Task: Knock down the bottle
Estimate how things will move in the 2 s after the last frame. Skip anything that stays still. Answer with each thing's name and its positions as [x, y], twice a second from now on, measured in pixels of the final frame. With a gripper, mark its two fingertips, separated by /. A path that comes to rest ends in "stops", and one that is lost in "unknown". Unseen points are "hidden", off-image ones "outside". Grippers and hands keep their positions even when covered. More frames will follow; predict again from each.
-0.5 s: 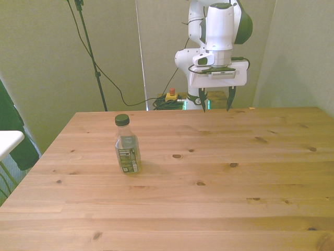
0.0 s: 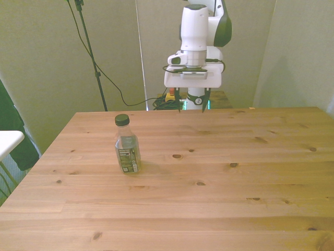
robot gripper: [180, 112]/[203, 112] [146, 110]/[162, 111] [125, 110]/[134, 111] [122, 117]/[125, 118] [117, 125]/[120, 125]

